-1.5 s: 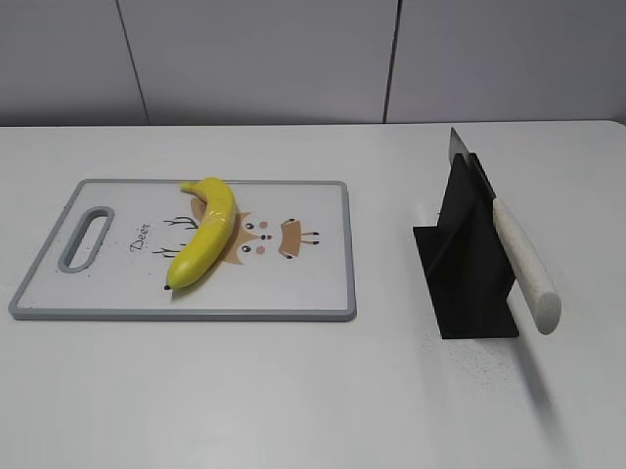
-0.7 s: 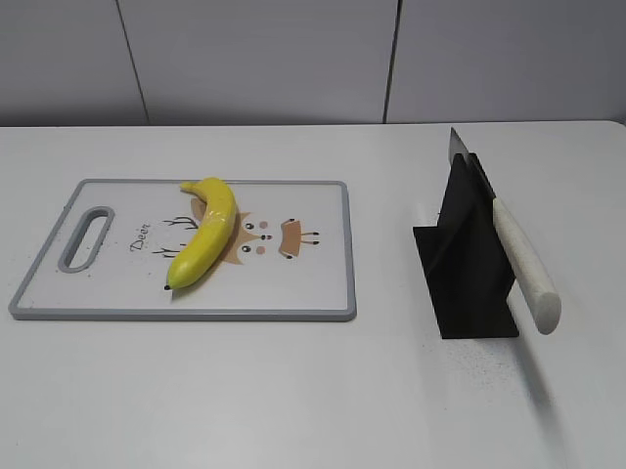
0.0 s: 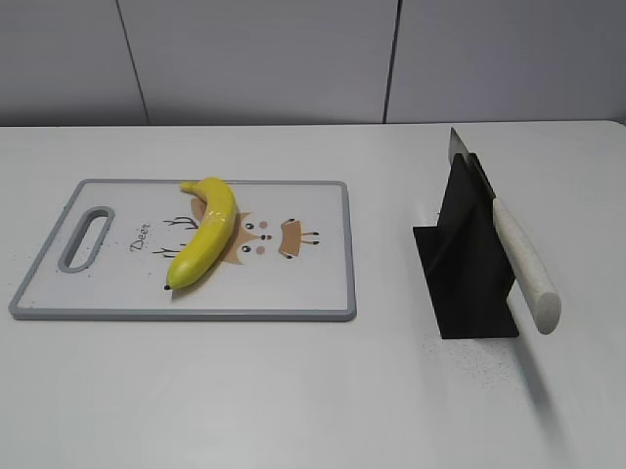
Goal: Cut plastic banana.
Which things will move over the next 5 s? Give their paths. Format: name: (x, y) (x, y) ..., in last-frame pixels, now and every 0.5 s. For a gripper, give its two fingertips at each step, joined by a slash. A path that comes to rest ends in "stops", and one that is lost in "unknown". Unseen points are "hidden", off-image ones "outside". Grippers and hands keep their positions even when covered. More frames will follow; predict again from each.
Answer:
white-handled knife: (503, 233) (503, 233) (503, 233) (503, 233) (503, 233) (503, 233) (507, 226) (515, 209) (523, 183) (519, 104) (520, 87)
robot's right gripper: outside outside outside (622, 207)/outside (519, 254)/(582, 250) (502, 296)/(556, 296) (508, 301)/(531, 302) (521, 282)/(544, 283) (537, 233)/(561, 233) (528, 142)/(552, 143) (537, 139)/(560, 137)

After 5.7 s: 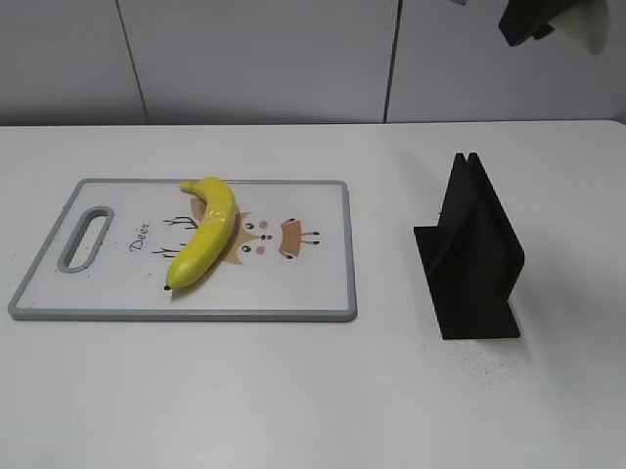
white-handled knife: (509, 2) (449, 18) (366, 67) (284, 117) (236, 133) (226, 127) (228, 124) (232, 133) (243, 181) (248, 203) (249, 203)
robot's left gripper: outside outside outside/(20, 34) (86, 29)/(84, 79) (120, 96)/(114, 134) (129, 115)/(125, 147) (111, 129)/(111, 131) (115, 129)/(115, 131) (141, 173)/(141, 174) (161, 195)/(161, 197) (162, 196)/(161, 197)
robot's right gripper: (519, 26)/(539, 21) (482, 58)/(499, 52) (416, 104)/(427, 95) (354, 142)/(357, 130) (336, 141)/(337, 128) (321, 141)/(321, 128) (322, 136)/(322, 123) (321, 145)/(321, 133) (326, 194)/(326, 183) (336, 236)/(336, 226) (336, 236)/(336, 226)

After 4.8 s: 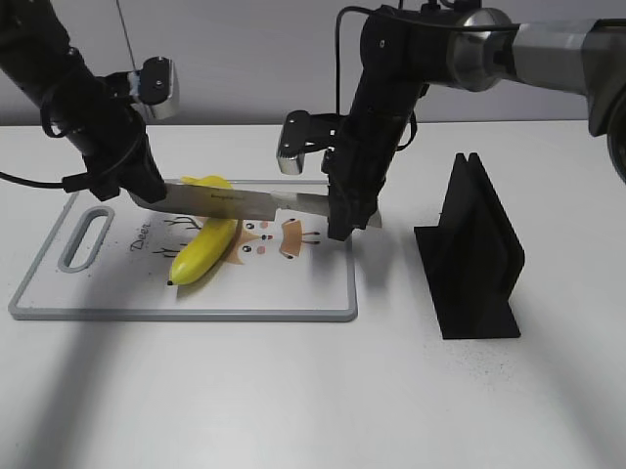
white-handled knife: (249, 203) (249, 203) (250, 203) (250, 184) (247, 142) (245, 114) (287, 85) (363, 17) (452, 88) (520, 149) (565, 196)
robot's left gripper: (161, 196)/(161, 197) (163, 196)/(162, 197) (162, 206)/(162, 207) (161, 200)/(161, 201) (146, 136)/(146, 140) (149, 52)/(159, 108) outside/(95, 18) outside outside outside outside
robot's right gripper: (336, 236)/(337, 226) (336, 236)/(337, 226) (336, 235)/(337, 224) (337, 221)/(337, 210) (341, 156)/(341, 144) (334, 125)/(335, 113) (379, 110)/(382, 97) (396, 60)/(414, 54) (475, 148)/(496, 145) (561, 215)/(586, 214) (615, 285)/outside

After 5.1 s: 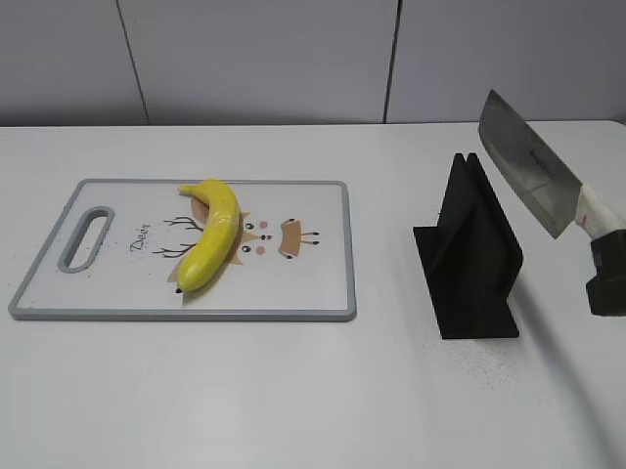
white-handled knife: (572, 203) (565, 196) (546, 213) (528, 230) (510, 246) stops
robot's right gripper: (612, 294)/outside (586, 283)/(612, 285) (554, 297)/(578, 297) (522, 294)/(544, 294) (489, 289)/(560, 288) (514, 189)/(597, 180) outside outside outside stops

